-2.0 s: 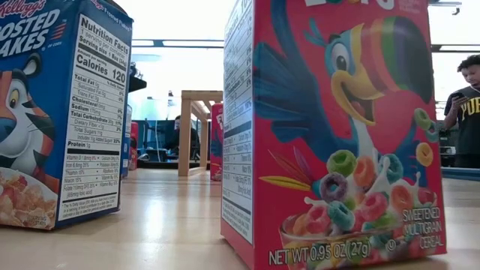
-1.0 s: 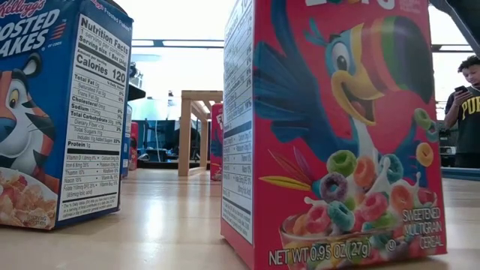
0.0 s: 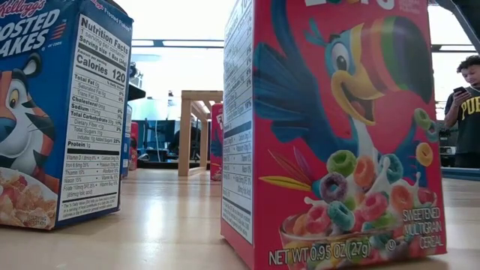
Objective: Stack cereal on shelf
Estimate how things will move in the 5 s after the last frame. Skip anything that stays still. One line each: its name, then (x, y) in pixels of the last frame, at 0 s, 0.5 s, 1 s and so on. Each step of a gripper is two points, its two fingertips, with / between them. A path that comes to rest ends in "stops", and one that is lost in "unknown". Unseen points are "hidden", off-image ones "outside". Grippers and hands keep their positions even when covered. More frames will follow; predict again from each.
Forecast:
red Froot Loops box: (235, 142) (235, 142) (235, 142) (235, 142) (235, 142) (235, 142) (235, 142) (235, 142) (233, 142) (215, 75) hidden
black robot gripper: outside outside outside outside outside outside outside (239, 116)/(247, 120) (237, 117)/(244, 120) (221, 50)/(228, 54) outside

